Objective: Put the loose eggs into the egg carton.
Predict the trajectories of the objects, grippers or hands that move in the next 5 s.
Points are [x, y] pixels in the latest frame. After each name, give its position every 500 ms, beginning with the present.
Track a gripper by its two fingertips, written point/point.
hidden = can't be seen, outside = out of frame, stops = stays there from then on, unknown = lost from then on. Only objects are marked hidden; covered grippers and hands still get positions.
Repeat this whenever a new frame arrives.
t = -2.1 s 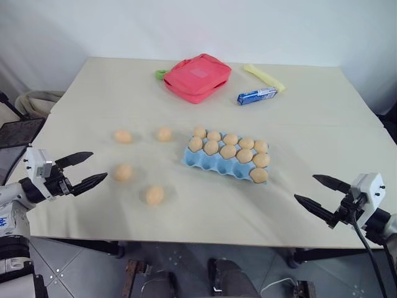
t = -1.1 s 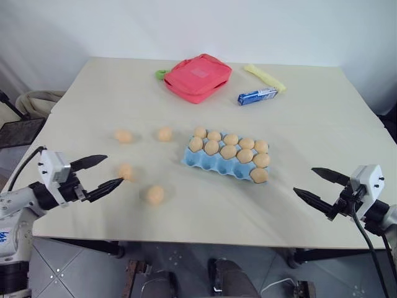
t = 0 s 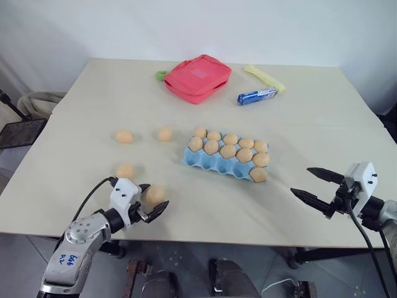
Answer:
brown egg: [155, 196] [156, 194] [157, 190] [165, 178] [206, 150] [239, 155] [248, 164] [246, 170] stops
left gripper: [151, 184]/[169, 201] [157, 185]/[171, 197] [162, 181]/[172, 190] [172, 168]/[182, 178] [215, 141]/[223, 154] [249, 147]/[256, 162] [257, 146]/[265, 165] [233, 142]/[245, 166] [175, 153]/[193, 171] [117, 164]/[141, 176] [100, 167]/[126, 175]
right gripper: [306, 169]/[290, 188] [302, 174]/[287, 196] [298, 176]/[284, 200] [299, 176]/[285, 200] [299, 177]/[284, 201] [306, 180]/[286, 204] [312, 183]/[289, 206] [308, 179]/[287, 203] [299, 176]/[283, 202] [290, 172]/[279, 200] [279, 178]/[270, 206]

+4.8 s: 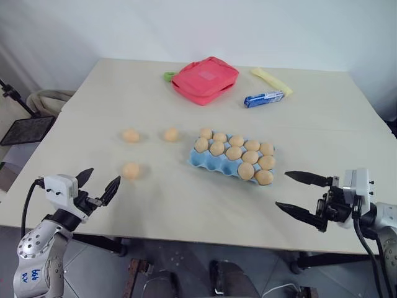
brown egg: [131, 170] [131, 170] [131, 170] [131, 172] [160, 167] [197, 161] [227, 158] [229, 165] stops
left gripper: [94, 168]/[120, 176] [109, 166]/[133, 173] [121, 160]/[144, 168] [130, 162]/[145, 167] [163, 158]/[175, 165] [202, 152]/[212, 162] [234, 147]/[243, 161] [221, 144]/[234, 165] [158, 155]/[175, 174] [97, 160]/[120, 172] [98, 139]/[122, 148]
right gripper: [284, 173]/[275, 202] [272, 185]/[263, 214] [267, 188]/[257, 215] [270, 188]/[259, 214] [276, 191]/[264, 216] [283, 195]/[268, 218] [289, 199]/[272, 222] [290, 197]/[273, 220] [286, 191]/[272, 214] [284, 189]/[271, 212] [282, 185]/[269, 208]

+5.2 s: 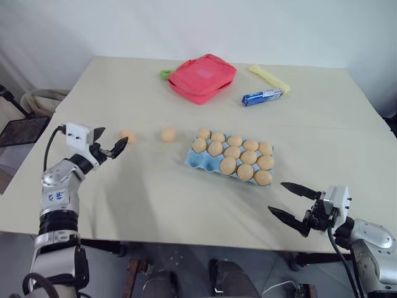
brown egg: [127, 137] [128, 136] [128, 136] [129, 132] [136, 123] [179, 130] [206, 148] [211, 160] stops
left gripper: [105, 128]/[128, 137] [115, 127]/[135, 136] [120, 131]/[138, 138] [124, 130]/[139, 135] [131, 122]/[145, 127] [177, 128]/[186, 138] [205, 140]/[212, 156] [202, 143]/[210, 162] [147, 138]/[166, 150] [112, 142]/[137, 148] [124, 138]/[147, 143]
right gripper: [280, 183]/[268, 206] [282, 184]/[269, 207] [284, 185]/[271, 208] [285, 184]/[271, 207] [285, 183]/[270, 205] [285, 183]/[270, 205] [287, 188]/[271, 209] [291, 192]/[274, 213] [297, 182]/[280, 204] [301, 170]/[284, 192] [296, 164]/[279, 186]

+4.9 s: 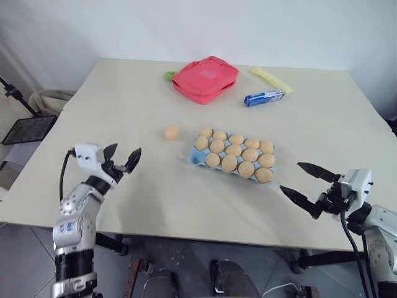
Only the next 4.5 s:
brown egg: [170, 133] [170, 133] [170, 133] [170, 133] [171, 133] [197, 129] [194, 150] [194, 155] stops
left gripper: [117, 143]/[141, 147] [150, 117]/[169, 125] [161, 121]/[180, 129] [164, 127]/[184, 135] [167, 130]/[179, 135] [194, 124]/[203, 133] [194, 145]/[201, 157] [188, 132]/[197, 152] [155, 129]/[162, 151] [137, 149]/[141, 171]
right gripper: [297, 163]/[280, 186] [294, 166]/[277, 189] [297, 169]/[279, 192] [297, 171]/[279, 193] [298, 171]/[279, 193] [298, 174]/[280, 196] [300, 176]/[281, 196] [302, 174]/[283, 195] [310, 166]/[290, 188] [311, 160]/[293, 183]

